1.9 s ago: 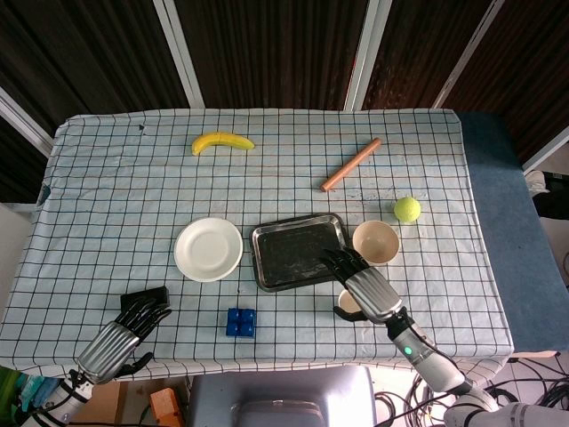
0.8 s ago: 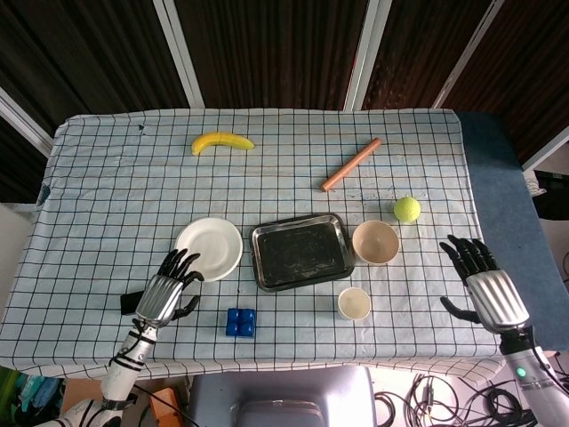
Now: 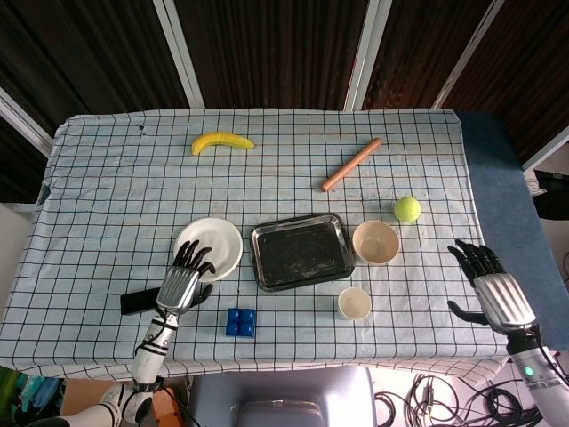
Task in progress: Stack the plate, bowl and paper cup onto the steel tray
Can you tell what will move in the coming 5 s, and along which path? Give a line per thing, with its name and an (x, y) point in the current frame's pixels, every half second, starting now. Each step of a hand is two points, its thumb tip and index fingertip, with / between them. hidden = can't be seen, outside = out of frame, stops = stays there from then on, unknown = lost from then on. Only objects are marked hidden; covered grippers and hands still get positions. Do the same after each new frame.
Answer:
white plate: (208, 250) (208, 249) (208, 246) (222, 242) (250, 245) (281, 253) (284, 258) stops
left robot hand: (212, 285)/(214, 272) (214, 278)/(215, 271) (211, 275)/(209, 272) (221, 275)/(219, 272) (243, 279)/(242, 276) (272, 283)/(274, 278) (276, 284)/(289, 242) (265, 281)/(281, 240) (247, 271)/(264, 232) (215, 260)/(230, 220) (127, 277)/(127, 233)
right robot hand: (449, 302)/(448, 246) (455, 302)/(456, 247) (459, 306)/(460, 251) (465, 304)/(471, 248) (486, 298)/(502, 240) (519, 287)/(550, 229) (526, 286)/(560, 227) (517, 289)/(545, 230) (510, 292)/(535, 233) (498, 296)/(518, 237) (404, 290)/(391, 247)

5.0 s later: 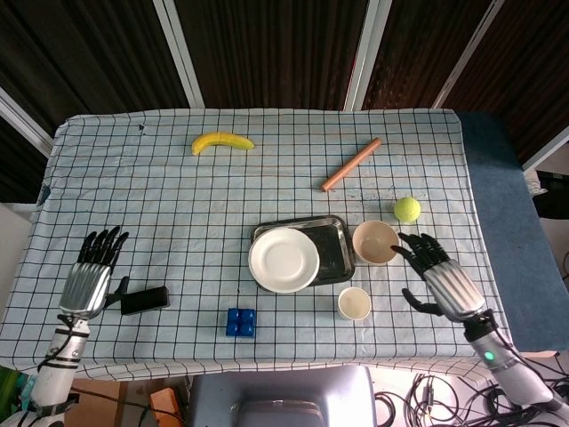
white plate: (284, 260) (284, 260) (284, 260) (288, 252) stops
beige bowl: (375, 243) (375, 243) (375, 243) (375, 243) (375, 243) (375, 243) (375, 243) (375, 243) (372, 231) (322, 233) (303, 236)
left robot hand: (127, 277)/(127, 233) (79, 311)/(70, 265) (70, 310)/(58, 264) (73, 310)/(63, 264) (75, 314)/(65, 268) (78, 321)/(68, 273) (80, 320)/(70, 272) (79, 319)/(70, 271) (75, 322)/(66, 273) (68, 323)/(58, 275) (66, 323)/(55, 275)
right robot hand: (404, 290)/(391, 247) (301, 281)/(279, 269) (280, 293)/(264, 291) (292, 287)/(279, 285) (310, 292)/(292, 270) (369, 276)/(354, 244) (391, 270)/(380, 245) (387, 265)/(385, 257) (370, 256)/(373, 252) (319, 259)/(321, 254) (305, 262)/(299, 246)

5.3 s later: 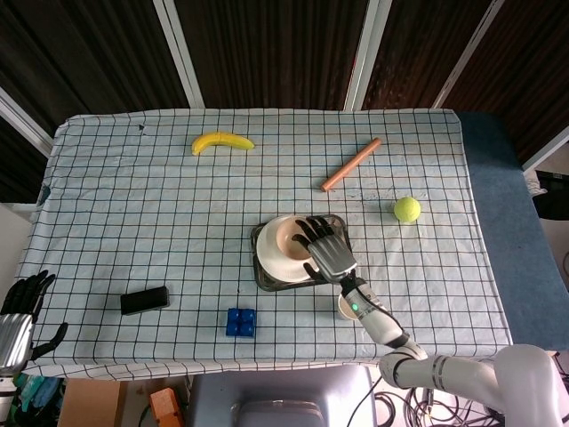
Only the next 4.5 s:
white paper cup: (354, 303) (354, 303) (354, 303) (353, 303) (351, 299) (333, 252) (309, 230) (292, 230) (300, 235) (300, 235)
left robot hand: (66, 323)/(54, 275) (74, 322)/(65, 273) (80, 323)/(74, 275) (76, 326)/(70, 279) (73, 327)/(67, 279) (73, 327)/(67, 279) (69, 327)/(61, 279) (69, 326)/(62, 278) (71, 327)/(64, 279) (75, 339)/(68, 291)
right robot hand: (304, 264)/(293, 238) (349, 290)/(331, 260) (374, 321)/(357, 297) (364, 324)/(354, 310) (359, 314)/(357, 308) (339, 268)/(336, 261) (312, 244)/(310, 237) (299, 246)/(296, 238) (314, 251)/(300, 213) (429, 281)/(422, 236)

